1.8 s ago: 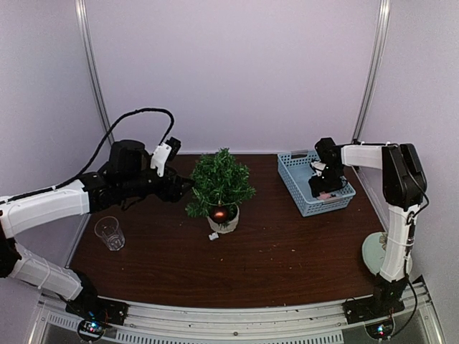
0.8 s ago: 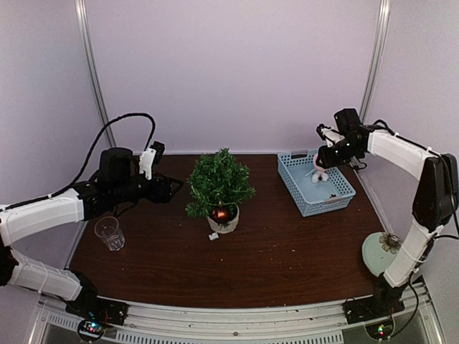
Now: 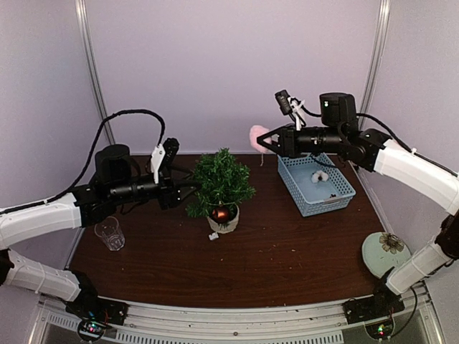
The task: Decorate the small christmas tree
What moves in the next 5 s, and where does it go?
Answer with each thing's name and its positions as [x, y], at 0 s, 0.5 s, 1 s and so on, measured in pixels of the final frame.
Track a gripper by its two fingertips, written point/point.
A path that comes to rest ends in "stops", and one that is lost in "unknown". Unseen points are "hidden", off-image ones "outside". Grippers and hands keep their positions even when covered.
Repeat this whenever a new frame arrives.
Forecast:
red bauble: [220, 214] [220, 214] [220, 214] [220, 214] [225, 214] [233, 212] [239, 208] [244, 204] [250, 195] [249, 186] [246, 180]
pink pom-pom ornament: [261, 138] [253, 137] [263, 161] [273, 186] [264, 195] [258, 190] [255, 185] [254, 180] [251, 175] [246, 168] [243, 158]
robot's left gripper: [194, 173]/[201, 185] [182, 177]/[192, 186] [173, 204]/[180, 208] [185, 208]/[190, 211] [197, 213]/[200, 217] [208, 219]/[211, 223] [210, 220]/[215, 228] [164, 194]/[173, 199] [175, 198]/[182, 202] [195, 205]/[199, 209] [196, 205]/[201, 210]
robot's right gripper: [259, 141]/[262, 139] [251, 139]/[255, 137] [267, 154]/[270, 153] [271, 188]/[275, 187] [261, 197]/[264, 197] [255, 192]/[259, 191] [250, 184]/[253, 184] [248, 181]/[251, 180] [243, 175]/[246, 175] [238, 171]/[241, 171] [242, 161]/[245, 161]

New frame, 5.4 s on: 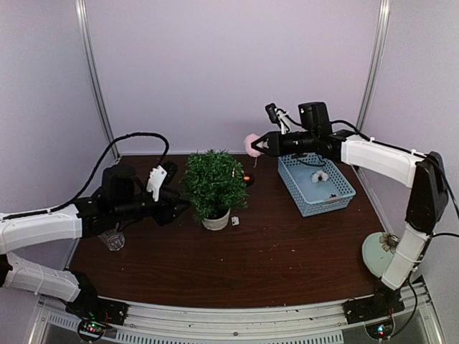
pink pom-pom ornament: [253, 145] [258, 111] [246, 112] [241, 110] [239, 110] [238, 110] [237, 110] [243, 140] [253, 180] [248, 190] [246, 192]
robot's left gripper: [181, 195]/[190, 204] [190, 172]/[198, 184] [224, 161]/[232, 174] [228, 145]/[235, 155] [230, 139]/[235, 147] [234, 139]/[238, 146] [235, 139]/[236, 140] [231, 128]/[231, 129] [231, 147]/[231, 147] [240, 154]/[241, 154] [241, 151]/[242, 151]
robot's right gripper: [252, 146]/[255, 146] [258, 112]/[259, 111] [242, 109]/[242, 108] [240, 110]/[239, 110] [240, 110]/[239, 110] [241, 108]/[239, 108] [239, 111]/[237, 111] [243, 151]/[240, 151] [245, 175]/[243, 168] [240, 182]/[234, 170] [234, 187]/[231, 176]

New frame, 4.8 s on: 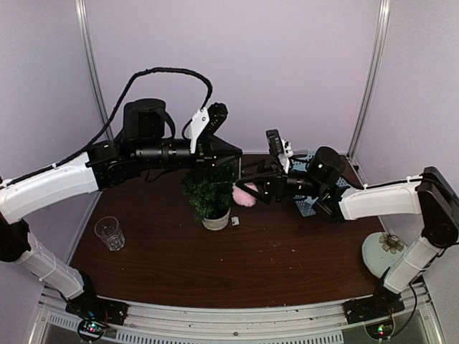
pink pom-pom ornament: [245, 193] [247, 190] [242, 190] [241, 189] [247, 171] [252, 155] [246, 160] [240, 165] stops
robot's left gripper: [241, 154]/[241, 154] [241, 149]/[242, 150] [241, 147]/[241, 148] [240, 146]/[240, 147] [229, 151]/[229, 151] [211, 154]/[212, 155] [206, 148]/[206, 148] [202, 152]/[202, 153] [211, 173]/[211, 174] [222, 166]/[222, 166] [226, 161]/[226, 162]
robot's right gripper: [237, 183]/[234, 171] [232, 190]/[229, 179] [231, 190]/[229, 180] [230, 192]/[228, 184] [234, 189]/[234, 185] [239, 160]/[241, 157] [235, 167]/[238, 164] [232, 172]/[235, 169] [232, 173]/[235, 171] stops

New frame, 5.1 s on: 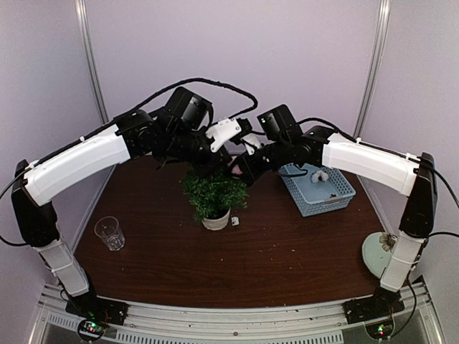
robot's left gripper: [229, 160]/[229, 161] [228, 156]/[228, 157] [223, 148]/[223, 149] [217, 161]/[218, 161] [211, 162]/[212, 163] [212, 163]/[212, 163] [198, 153]/[209, 164] [157, 158]/[171, 163] [168, 170]/[179, 173] [173, 175]/[183, 178] [172, 175]/[182, 178]
robot's right gripper: [228, 173]/[232, 170] [228, 173]/[232, 171] [228, 173]/[232, 171] [229, 174]/[232, 172] [229, 175]/[232, 173] [226, 184]/[236, 176] [230, 175]/[245, 164] [264, 184]/[277, 180] [242, 214]/[253, 211] [239, 204]/[243, 203] [247, 197]/[247, 197]

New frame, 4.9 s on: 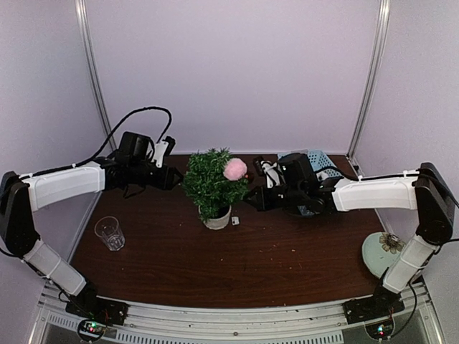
pink pom-pom ornament: [235, 169] [238, 159] [239, 153] [239, 153] [239, 153] [239, 153] [239, 153] [239, 153] hidden hidden hidden
white cotton boll ornament: [320, 176] hidden hidden hidden hidden [320, 176] [320, 178] [304, 158] [259, 154] [217, 162] [214, 166]
robot's left gripper: [172, 175]/[182, 178] [171, 175]/[181, 177] [171, 174]/[181, 177] [170, 174]/[181, 177] [168, 173]/[180, 176] [168, 173]/[179, 176] [168, 174]/[179, 177] [166, 174]/[178, 177] [164, 173]/[175, 175] stops
robot's right gripper: [245, 199]/[245, 199] [251, 189]/[251, 189] [252, 181]/[255, 181] [283, 167]/[295, 167] [312, 178]/[324, 176] [313, 166]/[323, 164] [318, 178]/[318, 178] [314, 154]/[314, 154] [250, 144]/[250, 144] [216, 161]/[216, 161] [214, 169]/[217, 167]

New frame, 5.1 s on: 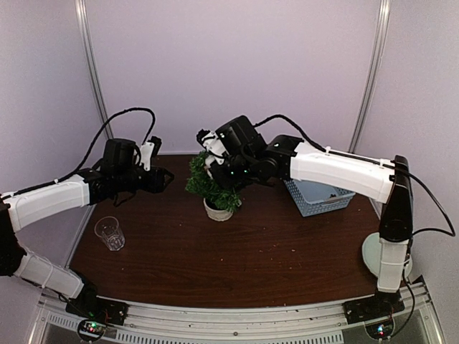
small potted christmas tree: [219, 179] [219, 179] [219, 179] [219, 179] [220, 179] [221, 179] [223, 178] [229, 177] stops
pink pom-pom ornament: hidden hidden [239, 153] [239, 153] [240, 153] [239, 151] [236, 148] [229, 145] stops
white cotton boll ornament: [214, 167] [217, 164] [217, 163] [217, 163] [219, 163] [221, 163] [230, 162] [241, 159] stops
robot's left gripper: [162, 174]/[173, 177] [161, 174]/[173, 177] [166, 179]/[177, 182] [179, 180]/[188, 184] [181, 181]/[190, 185] [179, 180]/[188, 184] [176, 178]/[186, 182] stops
robot's right gripper: [214, 170]/[218, 167] [212, 163]/[225, 153] [228, 163]/[241, 154] [256, 181]/[271, 175] [233, 203]/[247, 200] [243, 199]/[244, 199] [256, 190]/[256, 190] [260, 177]/[265, 177] [309, 157]/[324, 156] [322, 193]/[333, 189] [323, 203]/[333, 199]

